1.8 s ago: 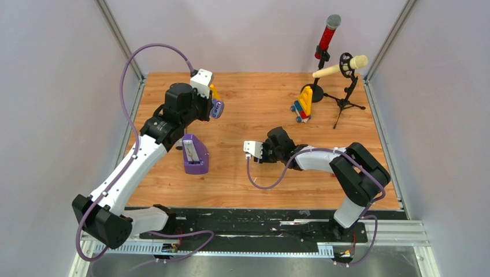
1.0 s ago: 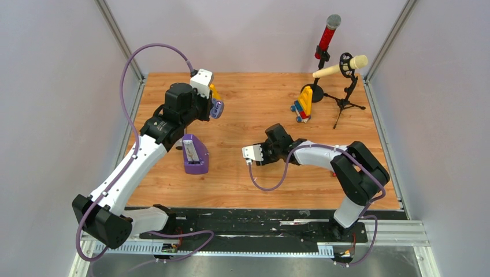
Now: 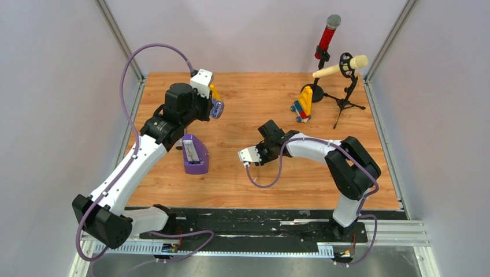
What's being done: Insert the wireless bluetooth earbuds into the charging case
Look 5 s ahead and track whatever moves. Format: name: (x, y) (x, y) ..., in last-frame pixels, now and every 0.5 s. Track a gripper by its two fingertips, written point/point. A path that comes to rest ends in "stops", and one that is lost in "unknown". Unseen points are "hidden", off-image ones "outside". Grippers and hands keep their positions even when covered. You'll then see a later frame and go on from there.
purple charging case: (217, 109) (217, 109) (217, 109) (216, 109) (215, 109) (222, 111) (229, 116) (229, 121) stops
small purple earbud: hidden hidden hidden hidden hidden hidden hidden hidden (261, 166) (276, 177) (279, 183)
robot's left gripper: (209, 103)/(212, 104) (209, 103)/(212, 104) (209, 103)/(212, 104) (209, 103)/(212, 104) (205, 103)/(209, 104) (215, 106)/(218, 106) (225, 112)/(228, 113) (227, 118)/(230, 118) (226, 116)/(229, 117) (223, 117)/(226, 118) (223, 118)/(226, 120)
robot's right gripper: (265, 159)/(263, 153) (265, 160)/(263, 155) (265, 160)/(263, 156) (265, 160)/(264, 157) (264, 158)/(263, 155) (260, 155)/(259, 152) (245, 135)/(245, 132) (235, 140)/(235, 136) (256, 156)/(255, 153) (283, 182)/(282, 180) (285, 179)/(284, 173)

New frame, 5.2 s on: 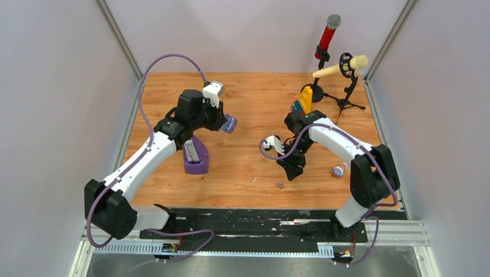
robot's right gripper: (289, 180)/(289, 173) (278, 179)/(279, 174) (274, 177)/(275, 173) (276, 185)/(276, 180) (277, 187)/(277, 182) (276, 187)/(277, 182) (275, 172)/(275, 166) (274, 177)/(275, 172) (273, 179)/(274, 174) (273, 182)/(273, 177) (273, 184)/(273, 179)

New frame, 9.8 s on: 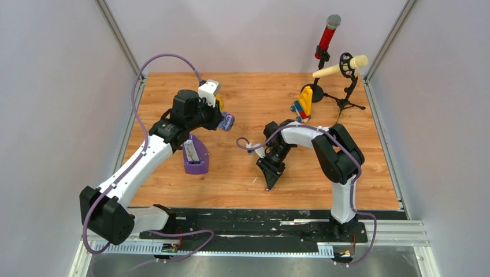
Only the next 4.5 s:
small purple earbud: (267, 188) (267, 189) (266, 189) hidden hidden (261, 173) stops
robot's right gripper: (269, 188)/(271, 186) (268, 189)/(270, 187) (273, 194)/(273, 190) (267, 200)/(267, 195) (272, 182)/(273, 178) (274, 171)/(276, 167) (266, 167)/(269, 165) (263, 172)/(266, 170) stops

